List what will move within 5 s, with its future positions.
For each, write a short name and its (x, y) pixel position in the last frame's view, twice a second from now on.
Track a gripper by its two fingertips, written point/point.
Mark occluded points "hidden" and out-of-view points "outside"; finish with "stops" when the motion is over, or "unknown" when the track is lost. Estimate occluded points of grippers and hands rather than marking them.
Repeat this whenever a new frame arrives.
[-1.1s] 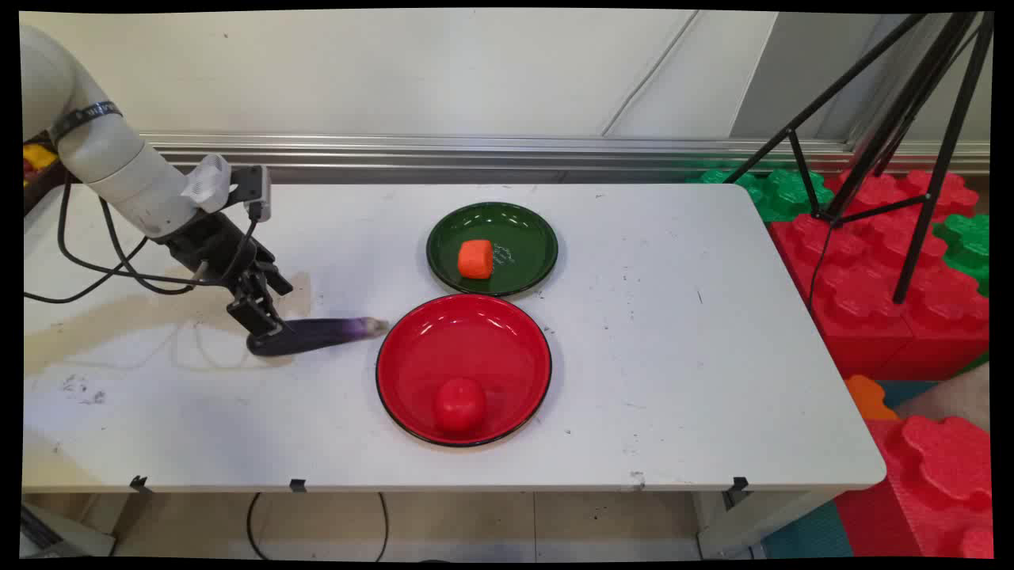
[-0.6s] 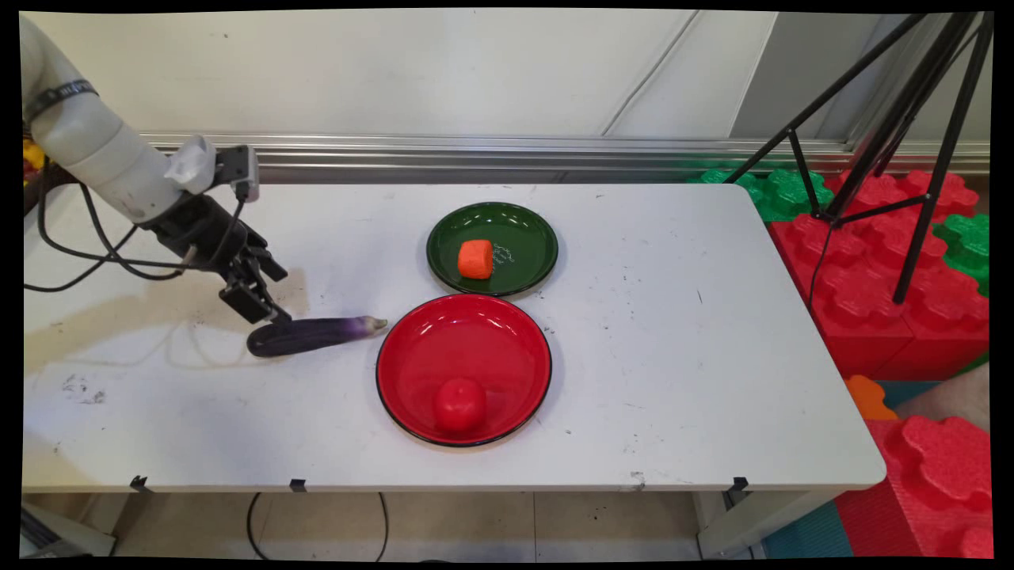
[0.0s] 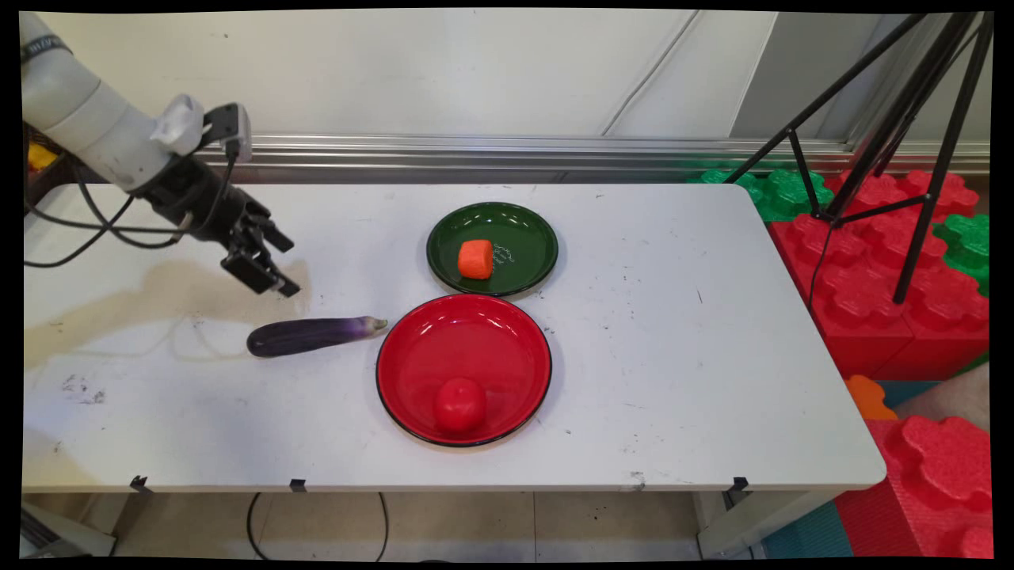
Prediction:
orange carrot piece: (475, 260) (475, 260) (475, 260) (475, 260) (475, 260) (475, 260) (475, 260) (476, 257) (477, 252) (472, 241) (454, 226)
black robot gripper: (295, 291)/(290, 247) (334, 250)/(327, 207) (380, 228)/(371, 188) (417, 230)/(409, 191) (448, 244)/(439, 206) (466, 261)/(458, 223) (471, 271)/(466, 233) (475, 271)/(471, 237) (480, 266)/(475, 238) (477, 257)/(471, 229) (457, 241)/(451, 211)

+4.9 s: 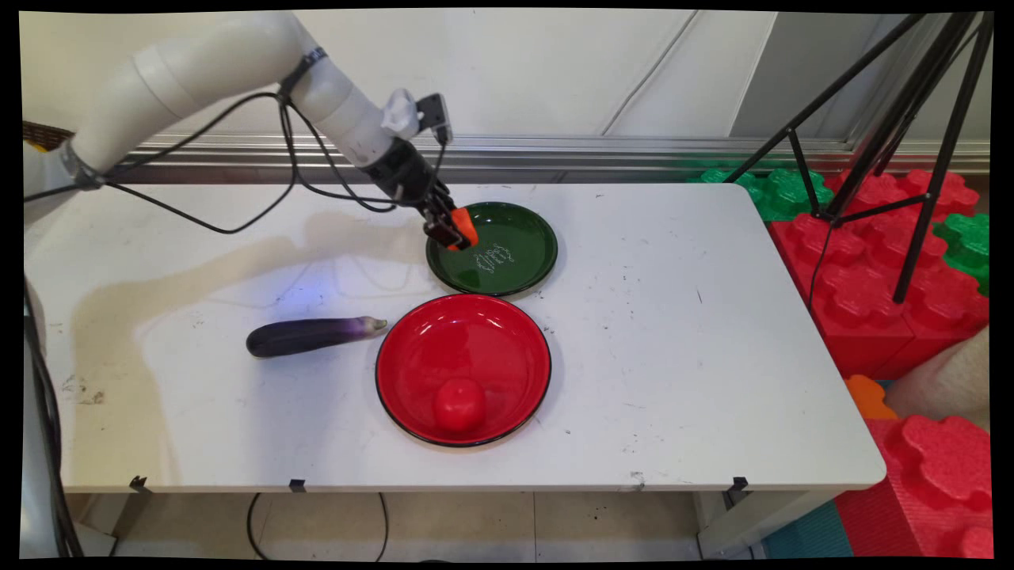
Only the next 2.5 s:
orange carrot piece: (461, 230) (434, 215) (388, 212) (364, 230) (339, 248) (323, 260)
black robot gripper: (464, 245)/(458, 215) (438, 230)/(431, 201) (393, 230)/(385, 198) (368, 247)/(361, 215) (343, 264)/(337, 232) (326, 275)/(322, 244)

